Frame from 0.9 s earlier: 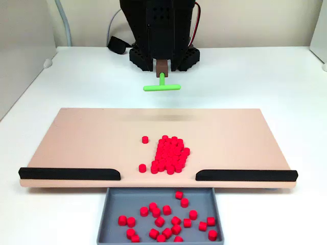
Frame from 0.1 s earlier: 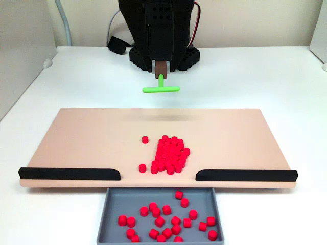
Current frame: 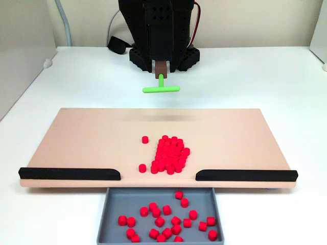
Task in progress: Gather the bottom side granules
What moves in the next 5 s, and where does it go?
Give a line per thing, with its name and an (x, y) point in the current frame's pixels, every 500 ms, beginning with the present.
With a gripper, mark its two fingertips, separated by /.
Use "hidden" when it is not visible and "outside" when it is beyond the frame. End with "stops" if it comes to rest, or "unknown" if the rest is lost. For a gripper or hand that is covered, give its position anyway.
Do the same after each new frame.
green T-shaped pusher with brown handle: (161, 79) (160, 80) (160, 80) (159, 80) (156, 79) (154, 82) (158, 93) (160, 106) (161, 117) (161, 120) (161, 122)
gripper: (155, 71)/(162, 71) (154, 72)/(160, 72) (154, 72)/(160, 72) (154, 72)/(160, 72) (153, 72)/(160, 72) (148, 72)/(154, 72) (152, 82)/(159, 82) (158, 100)/(164, 100) (158, 110)/(164, 110) (156, 117)/(162, 117) (152, 121)/(159, 121)

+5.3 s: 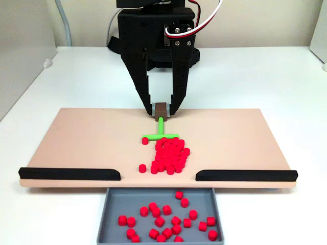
green T-shaped pusher with brown handle: (161, 123) (158, 128) (156, 132) (156, 136) (156, 137) (156, 137) (158, 113) (161, 71) (166, 56) (166, 61) (167, 61)
red granule: (145, 141) (144, 146) (142, 151) (137, 156) stops
gripper: (152, 121)/(158, 121) (151, 126)/(158, 126) (151, 131)/(157, 131) (152, 136)/(159, 136) (152, 137)/(159, 137) (152, 136)/(159, 137) (155, 109)/(161, 109) (156, 62)/(162, 62) (161, 49)/(167, 49) (159, 54)/(166, 54) (161, 54)/(167, 54)

